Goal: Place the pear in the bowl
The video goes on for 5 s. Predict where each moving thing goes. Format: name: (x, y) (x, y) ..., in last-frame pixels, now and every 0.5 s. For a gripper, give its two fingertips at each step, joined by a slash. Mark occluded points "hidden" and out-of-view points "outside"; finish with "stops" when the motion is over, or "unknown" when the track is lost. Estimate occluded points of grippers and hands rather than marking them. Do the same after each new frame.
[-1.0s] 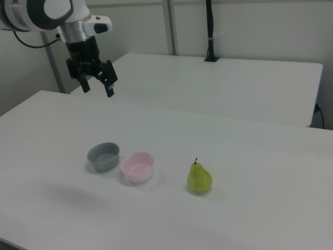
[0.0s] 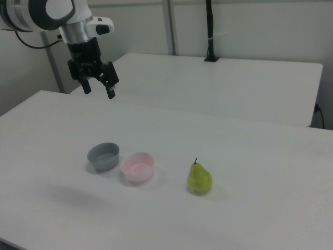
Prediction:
green pear: (199, 178) (199, 178) (199, 178) (199, 178) (199, 178) (199, 178) (199, 178) (198, 168) (195, 156) (186, 142) (161, 129)
gripper: (112, 97)/(90, 93) (124, 105)/(102, 102) (154, 120)/(130, 117) (185, 138)/(160, 136) (208, 163)/(182, 160) (210, 177)/(185, 173) (211, 181)/(187, 178) (210, 181)/(189, 178) (210, 167)/(188, 165) (199, 145)/(177, 143) (171, 130)/(150, 129)

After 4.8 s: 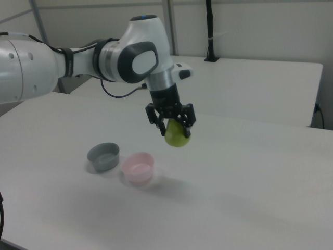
green pear: (177, 132) (140, 124) (136, 138) (133, 153) (135, 157) (136, 161) stops
gripper: (188, 137)/(167, 135) (150, 128)/(131, 127) (142, 145)/(122, 144) (142, 156)/(123, 155) (145, 162)/(126, 161) (146, 163)/(127, 162) (146, 162)/(127, 161) (146, 156)/(127, 155) (144, 130)/(123, 129) (128, 100)/(105, 101) (116, 97)/(92, 97)

